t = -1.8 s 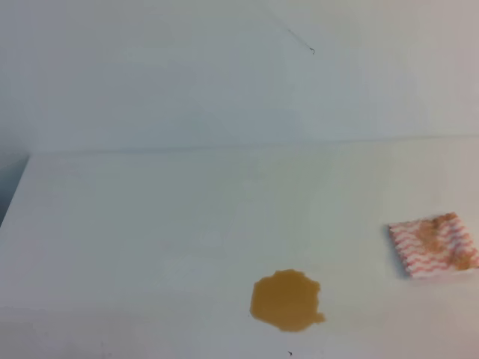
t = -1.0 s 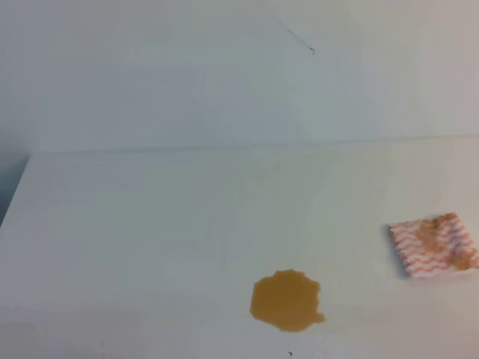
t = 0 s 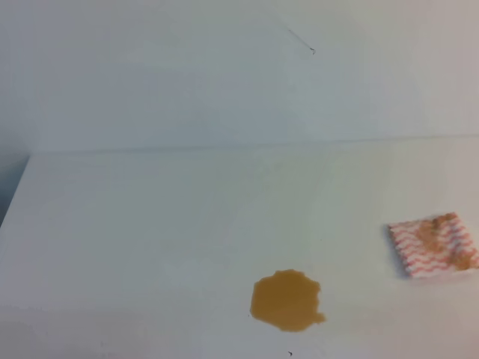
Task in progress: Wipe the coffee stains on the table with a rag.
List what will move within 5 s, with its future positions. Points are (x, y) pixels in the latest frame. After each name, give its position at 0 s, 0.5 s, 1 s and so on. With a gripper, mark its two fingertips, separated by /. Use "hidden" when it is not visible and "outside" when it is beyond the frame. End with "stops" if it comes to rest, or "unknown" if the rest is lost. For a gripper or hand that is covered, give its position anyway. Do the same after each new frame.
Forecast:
red and white striped rag: (433, 245) (433, 245) (433, 245) (433, 245) (433, 245) (433, 245) (433, 245) (433, 245) (423, 242) (350, 245) (269, 280)
robot's right gripper: outside outside outside outside outside outside outside (443, 212)/outside (424, 227)/(449, 218) (352, 229)/(354, 227) (271, 256)/(273, 254)

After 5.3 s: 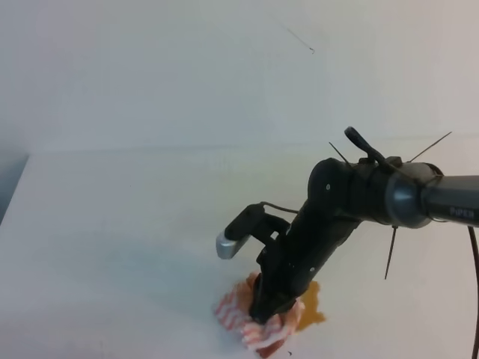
red and white striped rag: (260, 313) (318, 298) (312, 280) (296, 327) (354, 298) (330, 269) (292, 272) (339, 234) (366, 244) (371, 246) (371, 246)
robot's right gripper: (263, 291)/(265, 288) (322, 284)/(324, 282) (315, 259)/(317, 257) (284, 347)/(286, 344) (351, 273)/(353, 270) (318, 251)/(320, 249) (269, 256)/(271, 254) (358, 195)/(361, 194) (363, 209)/(387, 206) (415, 109)/(459, 95) outside

